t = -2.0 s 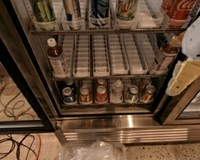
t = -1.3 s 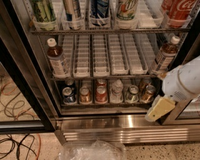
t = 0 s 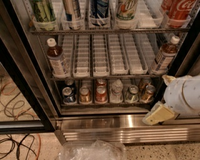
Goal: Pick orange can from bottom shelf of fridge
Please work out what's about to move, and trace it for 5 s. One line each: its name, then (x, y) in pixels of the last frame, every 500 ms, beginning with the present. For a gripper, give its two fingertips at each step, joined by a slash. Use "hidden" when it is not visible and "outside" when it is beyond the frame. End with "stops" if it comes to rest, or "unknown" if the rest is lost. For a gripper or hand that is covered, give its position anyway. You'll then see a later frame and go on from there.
robot gripper: (144, 122)/(163, 77) (136, 137)/(157, 95) (133, 138)/(155, 98) (132, 135)/(155, 97) (120, 138)/(147, 105) (105, 144)/(133, 115) (102, 143)/(129, 116) (103, 140)/(132, 115) (105, 135)/(135, 114) (107, 129)/(139, 112) (111, 123)/(145, 111)

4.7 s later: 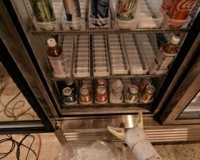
robot gripper: (108, 127)/(141, 112) (112, 120)/(146, 111) (120, 115)/(154, 114) (120, 114)/(155, 113) (122, 110)/(157, 110) (126, 108)/(162, 110) (127, 107)/(163, 109) (132, 104)/(157, 106) (137, 103)/(152, 104) (136, 102)/(153, 103) (135, 101)/(154, 102)

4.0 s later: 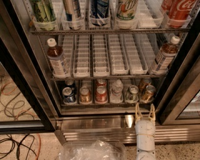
robot gripper: (137, 103)/(152, 104) (136, 102)/(153, 103) (135, 101)/(154, 102) (136, 99)/(154, 100) (138, 96)/(153, 98) (138, 96)/(157, 100) (139, 96)/(157, 99) (139, 94)/(156, 98) (140, 92)/(157, 96) (141, 90)/(158, 94) (141, 90)/(158, 94)

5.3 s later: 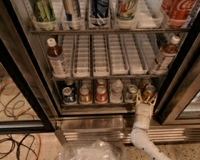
orange can: (148, 93) (148, 93) (148, 93) (148, 93) (148, 92) (148, 92) (150, 92) (150, 91) (149, 89) (149, 87) (152, 92)
robot gripper: (139, 89)/(157, 93) (139, 87)/(157, 91) (140, 86)/(157, 90) (141, 86)/(156, 90) (141, 86)/(156, 89) (142, 86)/(156, 89) (144, 86)/(158, 90) (144, 85)/(158, 89) (143, 83)/(157, 87) (143, 81)/(157, 85) (145, 86)/(160, 89)

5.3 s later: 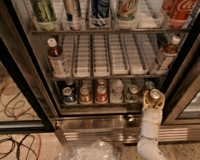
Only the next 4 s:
orange can: (154, 97) (155, 102) (153, 109) (149, 115) (147, 119) (146, 121) (147, 118) (146, 119) (141, 124)
robot gripper: (147, 91)/(163, 95) (148, 96)/(164, 98) (145, 104)/(162, 103) (141, 112)/(158, 108) (139, 117)/(155, 111) (137, 119)/(152, 112) (137, 118)/(152, 110) (136, 119)/(150, 110) (131, 125)/(143, 114)

